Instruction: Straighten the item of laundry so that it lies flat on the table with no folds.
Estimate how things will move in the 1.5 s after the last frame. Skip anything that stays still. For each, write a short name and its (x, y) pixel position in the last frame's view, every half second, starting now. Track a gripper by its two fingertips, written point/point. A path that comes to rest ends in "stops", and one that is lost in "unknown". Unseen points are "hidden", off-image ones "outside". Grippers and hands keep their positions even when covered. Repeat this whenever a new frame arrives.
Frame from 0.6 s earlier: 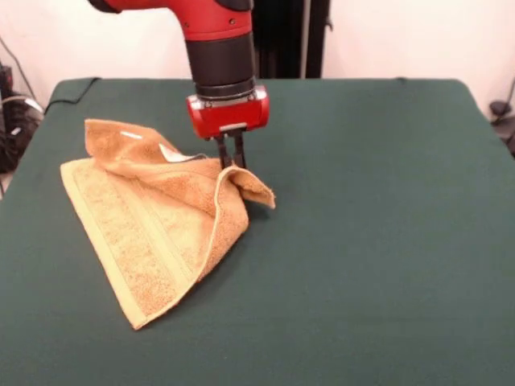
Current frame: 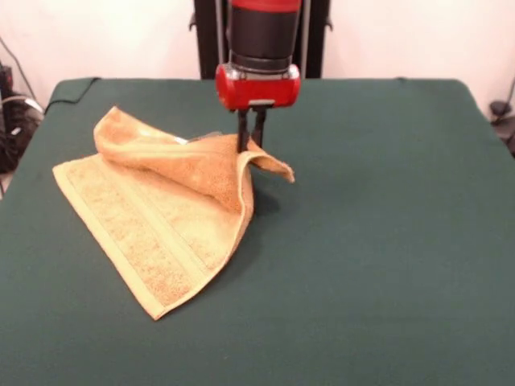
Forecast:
orange towel: (163, 203) (158, 204) (153, 204) (152, 199)
gripper: (249, 151)/(249, 151) (232, 142)/(232, 142) (215, 140)/(215, 140) (211, 120)/(211, 120)

